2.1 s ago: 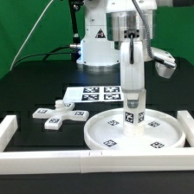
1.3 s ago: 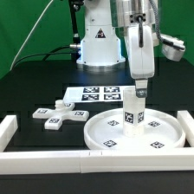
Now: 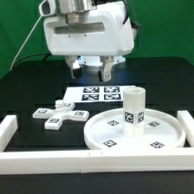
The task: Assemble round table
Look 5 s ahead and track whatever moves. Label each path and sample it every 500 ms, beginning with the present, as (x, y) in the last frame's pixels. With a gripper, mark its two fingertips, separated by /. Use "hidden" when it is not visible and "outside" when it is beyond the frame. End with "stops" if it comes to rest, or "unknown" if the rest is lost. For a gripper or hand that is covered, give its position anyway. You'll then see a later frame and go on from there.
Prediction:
gripper: (79, 78)/(102, 80) (70, 82)/(101, 82) (42, 91)/(76, 88) (38, 96)/(70, 93) (42, 96)/(73, 94) (39, 94)/(70, 90) (39, 98)/(69, 97) (39, 98)/(69, 97) (38, 96)/(67, 96) (47, 103)/(75, 104) (45, 104)/(73, 105)

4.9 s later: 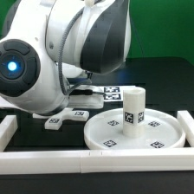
white cross-shaped table base: (61, 115) (60, 115) (60, 115) (58, 105) (57, 92) (55, 82) (50, 79) (43, 77) (35, 83) (50, 97) (57, 105)
gripper: (46, 104)/(74, 104) (47, 107)/(74, 109) (52, 107)/(66, 108) (54, 106)/(63, 107) (54, 78)/(63, 78) (51, 81)/(61, 81) (43, 71)/(53, 71) (42, 76)/(53, 76) (30, 84)/(41, 86) (46, 100)/(57, 102) (52, 105)/(63, 106)

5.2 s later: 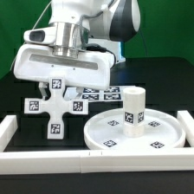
white cross-shaped table base: (56, 107) (56, 113) (55, 119) (55, 124) stops
gripper: (52, 105)/(63, 107) (43, 104)/(72, 108) (46, 95)/(78, 96) (41, 99)/(75, 100) (34, 101)/(70, 98) (42, 104)/(73, 98) (51, 112)/(77, 98) (47, 113)/(73, 98) (45, 117)/(73, 100) (39, 126)/(65, 107) (39, 127)/(65, 108)

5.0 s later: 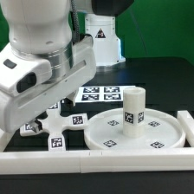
white cross-shaped table base: (55, 124) (55, 124) (55, 124) (55, 124) (55, 124) (65, 93) (75, 79) (97, 68) (109, 61) (117, 60) (128, 66)
gripper: (39, 127)/(65, 108) (41, 132)/(66, 113) (41, 133)/(64, 113) (43, 138)/(65, 118) (46, 135)/(61, 120) (52, 110)/(68, 97) (59, 89)/(76, 78) (88, 74)/(106, 64) (87, 74)/(105, 65) (113, 63)/(131, 60) (121, 69)/(137, 66)

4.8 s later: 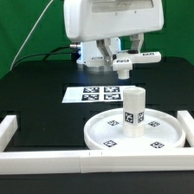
white cross-shaped table base: (124, 62) (133, 72) (134, 78) (134, 82) (135, 84) stops
gripper: (114, 65)/(131, 61) (123, 74)/(139, 70) (124, 81)/(140, 77) (125, 89)/(141, 84) (125, 88)/(142, 84) (122, 88)/(145, 85) (121, 87)/(145, 86) (117, 73)/(152, 69) (125, 75)/(150, 70) (131, 82)/(139, 75) (134, 86)/(138, 78)

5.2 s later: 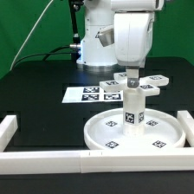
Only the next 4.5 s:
gripper: (133, 86)/(138, 78) (133, 84)/(142, 75) (131, 86)/(143, 77) (130, 90)/(142, 80) (130, 89)/(140, 82) (123, 89)/(140, 84) (122, 87)/(146, 86) (122, 86)/(144, 87) (120, 86)/(146, 87) (117, 77)/(152, 73)

